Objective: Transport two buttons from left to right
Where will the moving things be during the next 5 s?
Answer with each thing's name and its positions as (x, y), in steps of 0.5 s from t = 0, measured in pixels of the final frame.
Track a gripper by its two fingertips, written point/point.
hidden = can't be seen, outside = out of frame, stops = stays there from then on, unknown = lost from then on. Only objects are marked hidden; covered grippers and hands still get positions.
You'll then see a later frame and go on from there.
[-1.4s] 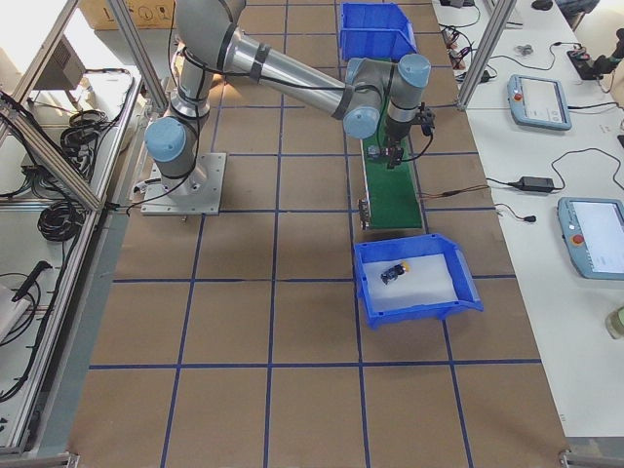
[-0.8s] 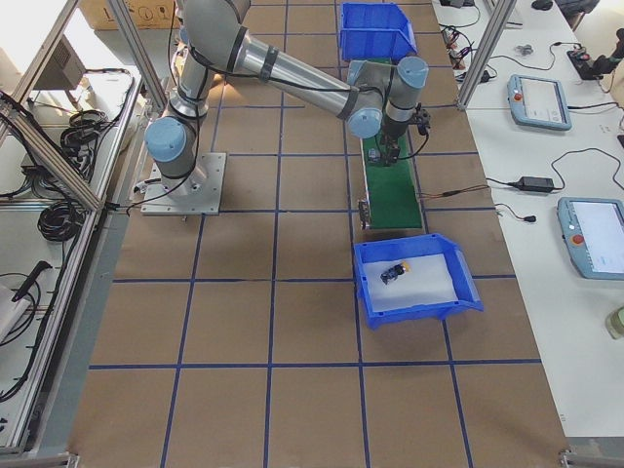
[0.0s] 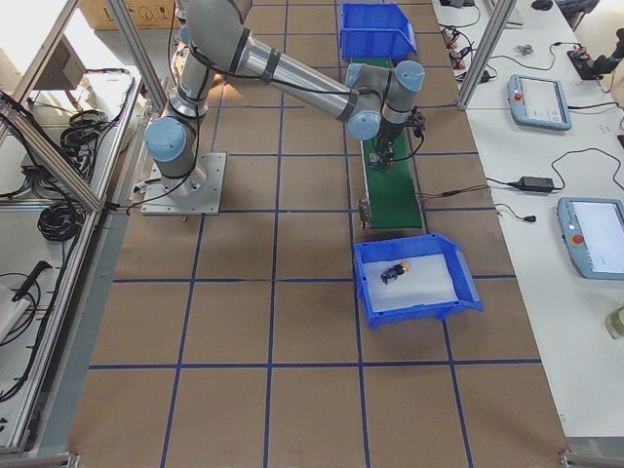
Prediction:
red-capped push button: (380, 159) (387, 167) (394, 201) (402, 239) (405, 265) (404, 275) (404, 285) stops
robot's right gripper: (378, 152)/(381, 166) (386, 165)/(388, 173) (399, 194)/(403, 203) (405, 235)/(412, 245) (404, 271)/(412, 282) (401, 282)/(410, 295) (394, 255)/(412, 283) (375, 203)/(390, 232) (360, 126)/(367, 150) (353, 84)/(358, 103) (352, 75)/(352, 94)

